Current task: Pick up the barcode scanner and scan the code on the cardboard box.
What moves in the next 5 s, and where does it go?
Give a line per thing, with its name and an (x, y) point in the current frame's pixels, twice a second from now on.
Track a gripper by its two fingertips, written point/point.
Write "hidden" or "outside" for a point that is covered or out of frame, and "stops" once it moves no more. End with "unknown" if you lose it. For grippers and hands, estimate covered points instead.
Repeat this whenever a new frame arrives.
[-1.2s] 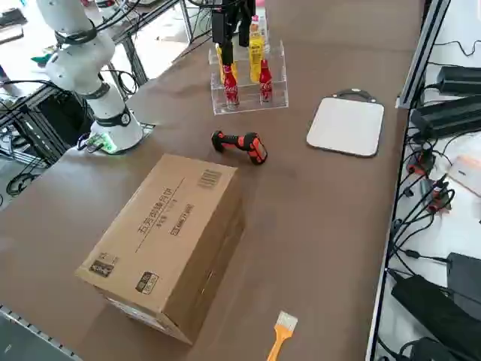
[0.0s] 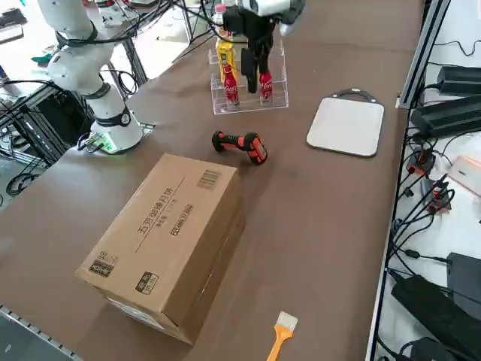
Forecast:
gripper: (252, 90)/(263, 72) (252, 124)/(261, 107) (250, 138)/(256, 121) (250, 144)/(256, 128) (249, 144)/(256, 128) (247, 139)/(254, 122) (243, 138)/(251, 122) (238, 142)/(247, 126) (236, 153)/(245, 137) (237, 156)/(246, 140) (237, 156)/(245, 142)

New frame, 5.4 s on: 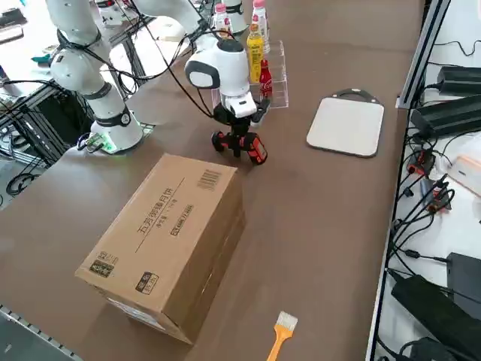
red and black barcode scanner: (241, 146) (242, 142) (243, 137) (233, 131) (213, 124) (192, 116) (169, 147) (183, 152) (189, 154) stops
gripper: (237, 156)/(245, 143) (239, 155)/(244, 147) (241, 153)/(245, 146) (244, 133)/(248, 125) (236, 116)/(241, 108) (190, 132)/(198, 121) (168, 162)/(177, 150) (184, 171)/(192, 159) (188, 166)/(196, 154) (186, 164)/(194, 151) (185, 164)/(193, 151)

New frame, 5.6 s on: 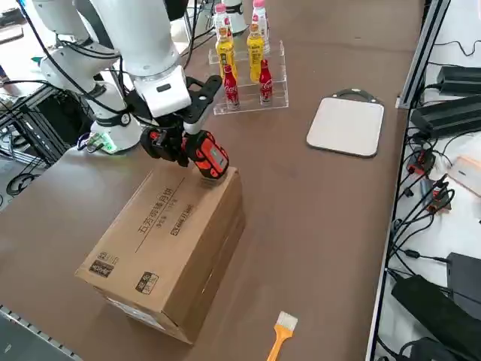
red and black barcode scanner: (186, 151) (184, 152) (196, 137) (210, 129) (224, 133) (238, 137) (243, 141) (244, 145) stops
gripper: (185, 164)/(193, 151) (183, 165)/(191, 153) (186, 162)/(193, 149) (226, 115)/(232, 106) (248, 120)/(253, 112) (240, 145)/(244, 137) (244, 156)/(247, 149) (244, 159)/(249, 148) (246, 155)/(254, 138) (247, 122)/(258, 104) (228, 83)/(243, 64)

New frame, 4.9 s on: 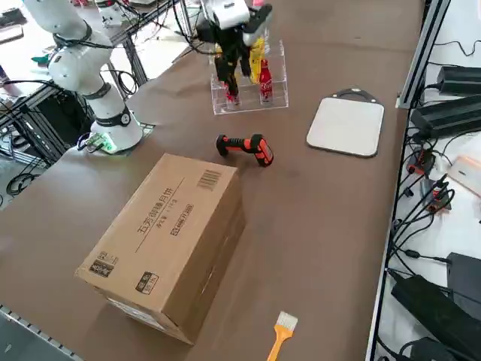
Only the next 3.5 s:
gripper: (234, 95)/(247, 76) (221, 52)/(239, 33) (228, 48)/(246, 30) (240, 46)/(258, 29) (246, 46)/(264, 28) (246, 46)/(265, 29) (244, 53)/(263, 35) (240, 57)/(261, 39)

